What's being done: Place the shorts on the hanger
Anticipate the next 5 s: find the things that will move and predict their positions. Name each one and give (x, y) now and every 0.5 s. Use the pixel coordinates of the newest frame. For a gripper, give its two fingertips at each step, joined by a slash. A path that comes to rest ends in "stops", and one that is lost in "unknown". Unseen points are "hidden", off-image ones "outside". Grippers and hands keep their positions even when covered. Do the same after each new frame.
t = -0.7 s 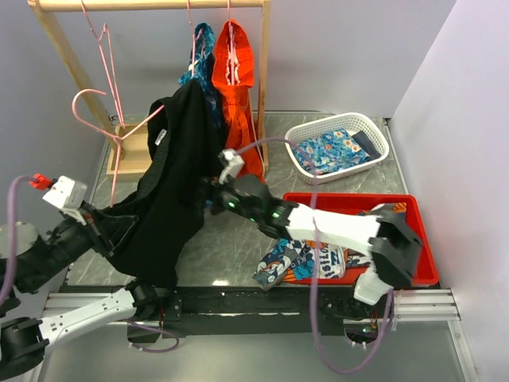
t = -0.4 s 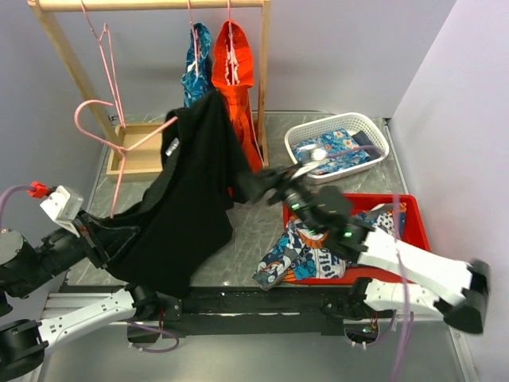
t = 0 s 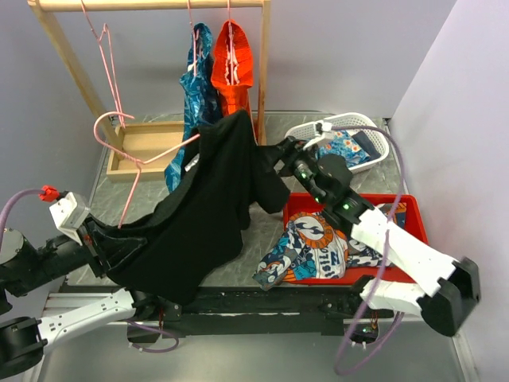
black shorts: (196, 216) (194, 221) (177, 209) (158, 191) (152, 181) (163, 177) (163, 164) (160, 148) (162, 135) (165, 121) (165, 112)
pink hanger: (150, 170) (147, 174) (125, 163) (100, 147) (100, 133) (128, 118) (146, 104) (140, 87) (135, 71) (138, 57) (139, 46)
robot's left gripper: (146, 236)/(147, 237) (147, 240)/(147, 241) (128, 228)/(129, 228) (116, 213)/(117, 214) (119, 199)/(121, 199) (134, 185)/(136, 185) (138, 174)/(140, 174) (141, 156)/(142, 156) (133, 131)/(134, 131) (145, 115)/(146, 115) (145, 96)/(146, 96)
robot's right gripper: (255, 146)/(274, 148) (235, 162)/(250, 162) (179, 210)/(194, 203) (155, 182)/(176, 180) (168, 165)/(192, 168) (186, 166)/(211, 170) (185, 170)/(209, 174) (185, 177)/(208, 179) (183, 193)/(205, 191) (191, 191)/(212, 185) (195, 194)/(216, 186)

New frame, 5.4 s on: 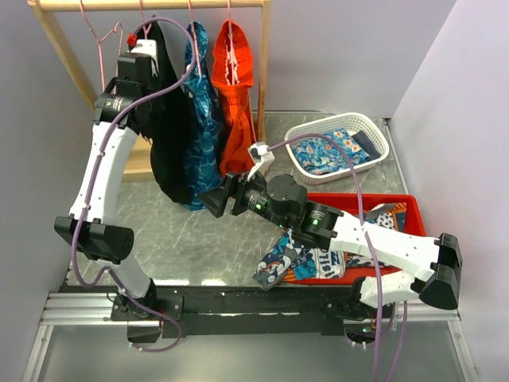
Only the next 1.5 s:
robot's left gripper: (150, 100)/(151, 100) (131, 98)/(164, 95) (133, 108)/(168, 102) (205, 176)/(238, 181)
robot's right gripper: (198, 195)/(219, 188) (205, 195)/(226, 187) (213, 197)/(234, 189) (243, 210)/(265, 205)

